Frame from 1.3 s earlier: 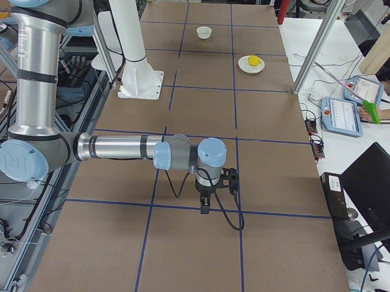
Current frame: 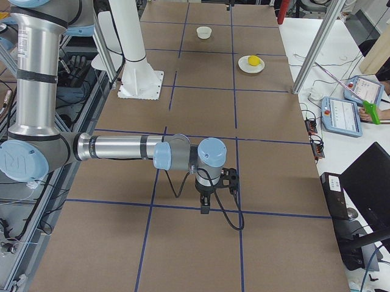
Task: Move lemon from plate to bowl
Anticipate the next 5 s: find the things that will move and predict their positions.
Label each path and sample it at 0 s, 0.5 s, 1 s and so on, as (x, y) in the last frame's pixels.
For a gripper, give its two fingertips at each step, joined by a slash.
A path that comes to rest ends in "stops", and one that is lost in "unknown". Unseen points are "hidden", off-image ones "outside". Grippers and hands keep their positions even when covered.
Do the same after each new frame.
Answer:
yellow lemon: (254, 61) (254, 61) (254, 61) (254, 61) (254, 61) (254, 61) (253, 55) (252, 45) (245, 34) (228, 22) (212, 14)
right gripper: (228, 10)/(233, 7) (231, 23)/(236, 20) (237, 35)/(242, 31) (245, 46)/(247, 41) (252, 57)/(253, 52) (253, 63)/(253, 58) (252, 59)/(253, 54) (251, 50)/(252, 44) (244, 39)/(245, 34) (227, 27)/(227, 22) (211, 20)/(211, 14)

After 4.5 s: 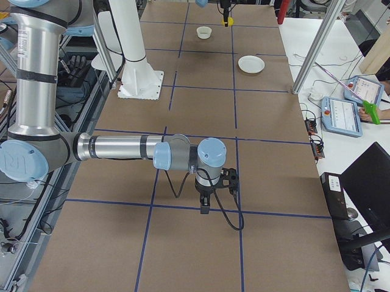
yellow lemon: (228, 21) (212, 14) (207, 18) (205, 23) (204, 28) (204, 31) stops
right gripper: (226, 27)/(227, 21) (210, 20)/(210, 14) (206, 23)/(206, 18) (204, 28)/(204, 23) (204, 29)/(205, 25) (205, 29)/(206, 25) (205, 24)/(208, 19) outside outside outside outside

